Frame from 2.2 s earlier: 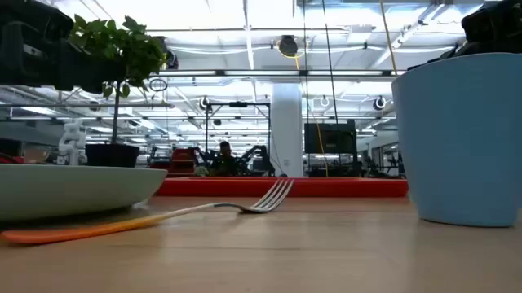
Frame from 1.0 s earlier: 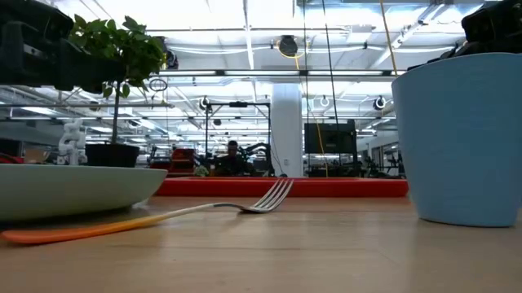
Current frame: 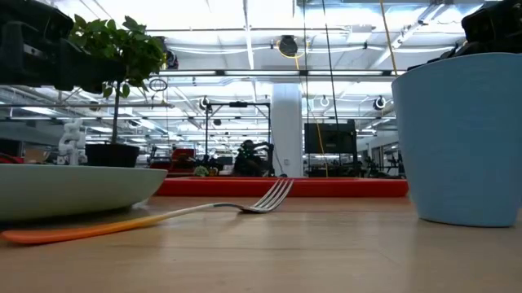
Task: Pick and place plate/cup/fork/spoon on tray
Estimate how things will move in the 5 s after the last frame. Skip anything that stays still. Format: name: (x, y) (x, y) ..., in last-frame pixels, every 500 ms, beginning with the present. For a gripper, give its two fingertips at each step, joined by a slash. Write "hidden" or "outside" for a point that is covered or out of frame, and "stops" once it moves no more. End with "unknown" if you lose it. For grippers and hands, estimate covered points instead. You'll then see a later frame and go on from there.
robot's left gripper: (127, 71)/(126, 70) (127, 71)/(126, 70) (127, 71)/(126, 70) (127, 71)/(126, 70) (128, 70)/(126, 70) (128, 70)/(126, 69) (128, 59)/(127, 58) (124, 75)/(122, 73) (128, 62)/(126, 60) (140, 13)/(138, 10) outside
robot's right gripper: (411, 80)/(411, 80) (411, 80)/(411, 80) (411, 77)/(411, 77) (424, 31)/(424, 31) outside outside outside outside outside/(457, 21) outside/(472, 39) outside/(487, 69)

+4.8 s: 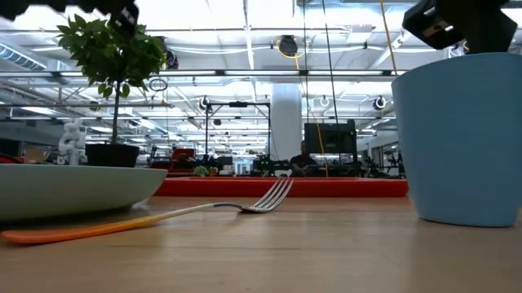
light blue cup: (467, 138) (463, 139) (440, 55) (328, 46) (321, 96) (331, 135) (336, 150) (339, 158) (341, 161) stops
robot's right gripper: outside/(480, 62) (510, 62)/(495, 67) outside (339, 25)/(339, 25) (326, 79)/(326, 79) (331, 122)/(331, 122) (332, 129)/(332, 129) (336, 141)/(336, 141) stops

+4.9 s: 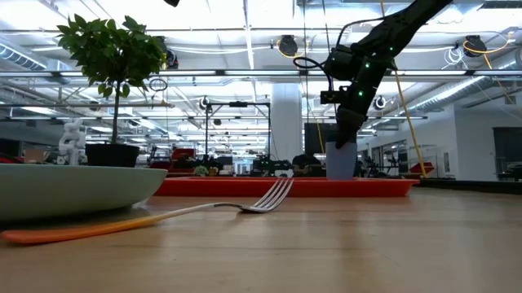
robot's right gripper: (338, 144)/(338, 143) (331, 140)/(332, 139) (326, 88)/(329, 86) (352, 24)/(350, 34) (378, 8)/(367, 25) outside/(357, 2) outside/(352, 1) outside/(352, 1) outside stops

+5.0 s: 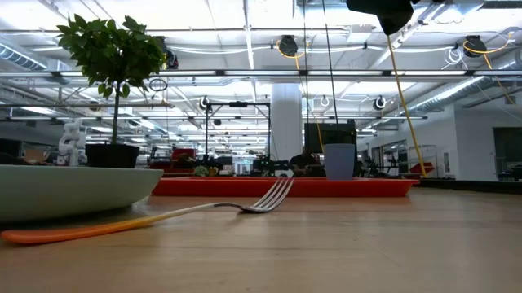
pale green plate: (38, 192) (42, 178) (87, 60) (180, 10) (253, 50) (285, 68) (290, 115) (293, 136) (296, 157) (297, 166) (303, 177)
robot's left gripper: outside outside outside outside (207, 46)/(206, 46) (260, 64)/(259, 64) (268, 115)/(267, 115) (271, 146)/(271, 146) (278, 167)/(278, 167) (281, 167)/(280, 168) (287, 161)/(285, 164)
robot's right gripper: outside outside outside/(353, 3) (394, 37)/(380, 50) (398, 4)/(388, 19) outside/(393, 1) outside/(391, 3) outside/(387, 3) stops

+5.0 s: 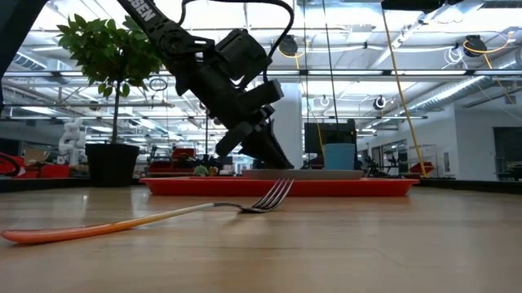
fork with orange handle: (149, 217) (149, 217) (149, 217) (149, 217) (149, 217) (149, 217) (149, 217) (149, 217) (149, 217) (152, 217) (205, 195)
robot's left gripper: (287, 161)/(285, 164) (300, 143)/(299, 146) (289, 124)/(289, 123) (238, 117)/(237, 112) (226, 76)/(223, 65) (239, 88)/(250, 70) (227, 184)/(237, 189) (223, 187)/(231, 190) (224, 201)/(233, 205) (233, 214)/(242, 220) (246, 212)/(247, 213)
robot's right gripper: outside/(387, 0) outside/(387, 0) outside/(388, 5) outside/(387, 1) outside outside outside/(376, 5) stops

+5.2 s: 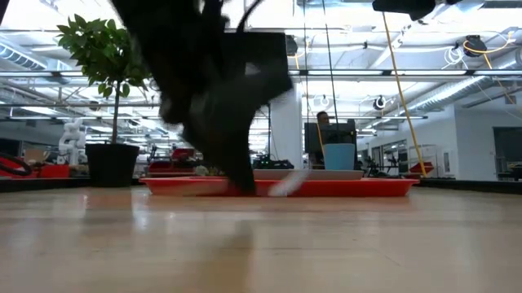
fork with orange handle: (227, 186) (227, 167) (227, 148) (228, 138) (230, 163) (231, 170) (233, 178) stops
robot's left gripper: (251, 185)/(252, 185) (232, 98)/(232, 98) (226, 106)/(226, 106) (239, 139)/(239, 139) (240, 156)/(240, 156) (238, 164)/(239, 164) (236, 173)/(238, 173) (236, 175)/(239, 175) (231, 184)/(235, 185) (232, 183)/(239, 183) (229, 163)/(236, 165)
robot's right gripper: outside/(376, 2) outside outside outside (379, 0)/outside (377, 2)/(370, 1) (378, 2)/(371, 1) (378, 2)/(371, 1) (378, 2)/(370, 1) (378, 2)/(370, 1) (379, 6)/(372, 5)

